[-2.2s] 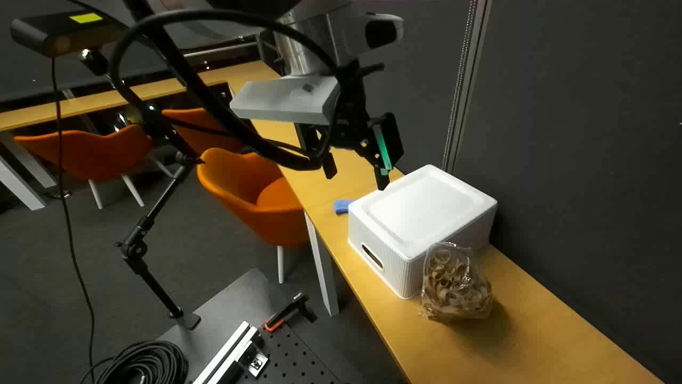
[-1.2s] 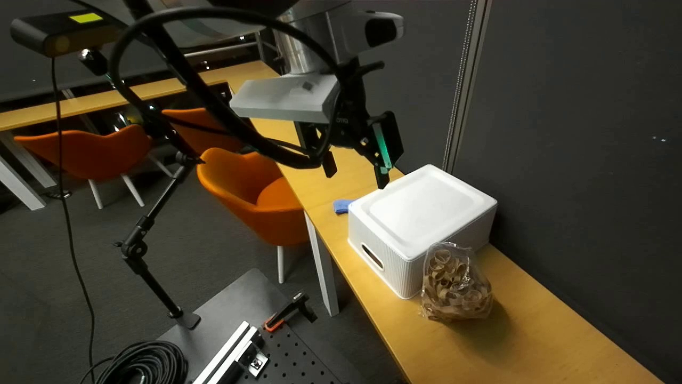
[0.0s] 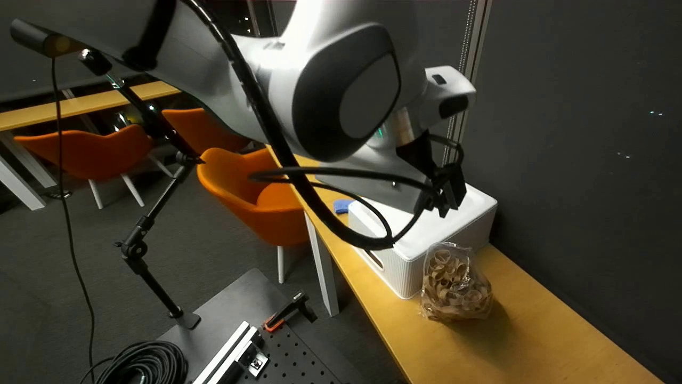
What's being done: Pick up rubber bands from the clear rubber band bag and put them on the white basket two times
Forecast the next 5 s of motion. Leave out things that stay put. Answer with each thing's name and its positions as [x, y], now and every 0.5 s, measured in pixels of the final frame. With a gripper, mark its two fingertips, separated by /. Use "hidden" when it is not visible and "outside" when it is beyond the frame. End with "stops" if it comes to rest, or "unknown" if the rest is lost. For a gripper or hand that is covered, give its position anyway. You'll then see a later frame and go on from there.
gripper: [442, 211]/[394, 197] [450, 248]/[404, 227] [450, 256]/[406, 235] [462, 267]/[428, 249] [455, 271]/[445, 265] [445, 271]/[445, 271] [453, 275]/[452, 274] [468, 287]/[447, 276] [476, 301]/[439, 282] [472, 302]/[446, 287] [465, 297]/[458, 293]

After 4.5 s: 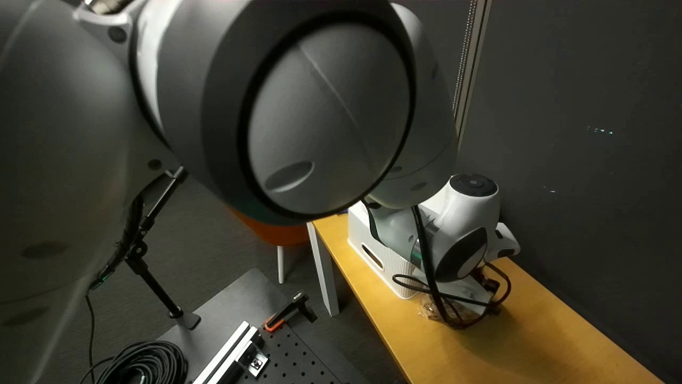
first clump of tan rubber bands: hidden hidden hidden [455, 276] [449, 252] [444, 229] [436, 206] [424, 208] [418, 215] [417, 219] hidden
gripper: [472, 301]/[446, 288] [465, 297]/[459, 294] [462, 290]/[460, 289] [455, 275]/[453, 274] [441, 248]/[439, 246] [451, 224]/[449, 222] [442, 202]/[440, 202] [428, 200]/[426, 200] [430, 206]/[416, 202] [444, 193]/[414, 185] [452, 212]/[420, 199]

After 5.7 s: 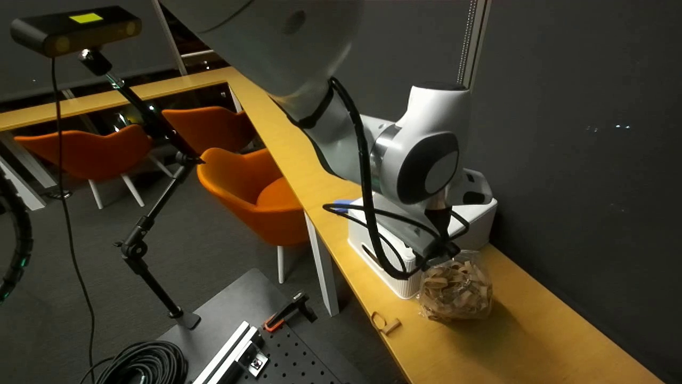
gripper: [426, 269]/[419, 264] [437, 271]/[436, 271] [457, 278]/[457, 278] [462, 288]/[455, 284] [473, 304]/[447, 288] [477, 307]/[444, 288] [473, 302]/[448, 289] [464, 297]/[458, 294] [465, 298]/[460, 295] [464, 293]/[459, 290] [464, 282]/[459, 279]

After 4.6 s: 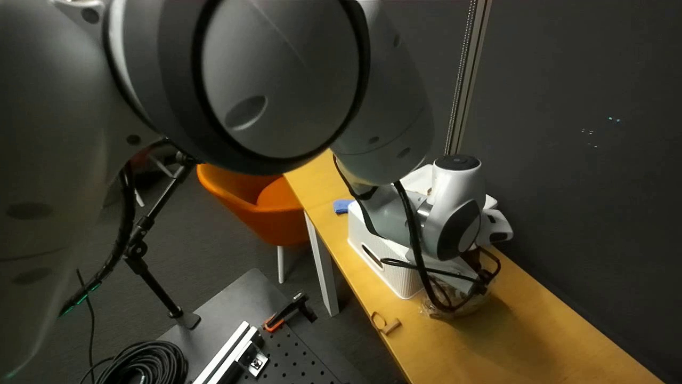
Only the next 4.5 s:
second clump of tan rubber bands: hidden hidden hidden [464, 209] [446, 202] [428, 196] [417, 193] [417, 196] stops
gripper: [463, 291]/[458, 288] [464, 280]/[459, 277] [466, 265]/[460, 262] [475, 212]/[469, 211] [452, 194]/[447, 193] [424, 192]/[419, 192] [418, 194]/[404, 192] [430, 196]/[400, 190] [432, 204]/[402, 193] unknown

